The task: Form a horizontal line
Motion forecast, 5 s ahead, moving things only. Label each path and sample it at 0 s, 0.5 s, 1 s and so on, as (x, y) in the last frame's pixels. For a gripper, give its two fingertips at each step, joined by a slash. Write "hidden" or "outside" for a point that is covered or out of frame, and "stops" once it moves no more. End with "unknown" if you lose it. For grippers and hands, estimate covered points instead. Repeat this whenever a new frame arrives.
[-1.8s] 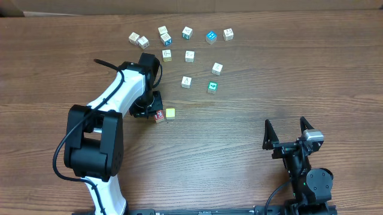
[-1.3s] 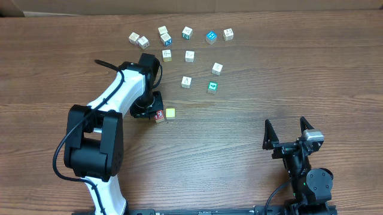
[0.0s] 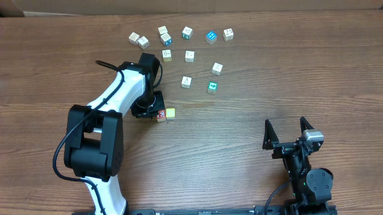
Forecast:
robot's left gripper: (152, 116)/(153, 116) (153, 114)/(154, 113) (154, 125)/(155, 125) (156, 124)/(158, 124) (157, 123)/(158, 123) (161, 123)/(161, 123) (152, 119)/(152, 119) (141, 107)/(141, 107) (152, 111)/(152, 111) (153, 111)/(154, 111) (147, 108)/(147, 108)

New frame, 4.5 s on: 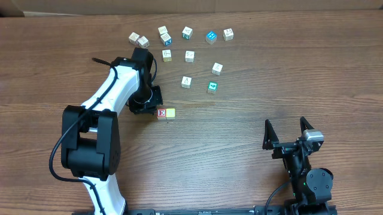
robot's left gripper: (153, 111)/(154, 111) (147, 108)/(147, 108) (109, 98)/(124, 90) (97, 102)/(120, 89) stops
robot's right gripper: (268, 121)/(299, 117) (268, 121)/(299, 117) (268, 121)/(299, 117) (268, 121)/(299, 117) (269, 120)/(300, 116) (258, 125)/(286, 116) (263, 129)/(292, 117) (273, 114)/(307, 101) (269, 54)/(305, 47) (247, 52)/(278, 51) (249, 61)/(250, 61)

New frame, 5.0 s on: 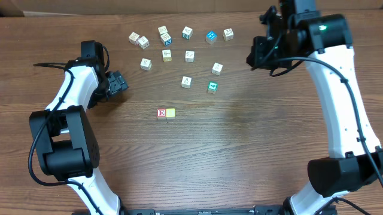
robot's right gripper: (249, 61)/(250, 61) (217, 70)/(233, 71) (208, 76)/(234, 80) (212, 81)/(230, 85) (216, 77)/(230, 80) (215, 76)/(229, 80) (214, 78)/(229, 82) (211, 77)/(228, 81) (210, 78)/(224, 81) (209, 80)/(224, 83) (211, 85)/(222, 87)

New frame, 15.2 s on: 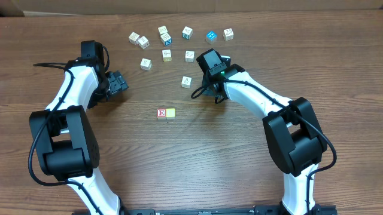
robot's right gripper: (213, 87)/(219, 88) (215, 90)/(220, 91) (194, 101)/(200, 100) (192, 105)/(197, 105) (190, 108)/(196, 108) (192, 109)/(197, 109) (192, 109)/(197, 109) (192, 110)/(198, 110) (193, 112)/(199, 112) (192, 112)/(197, 112) (190, 112)/(199, 112)

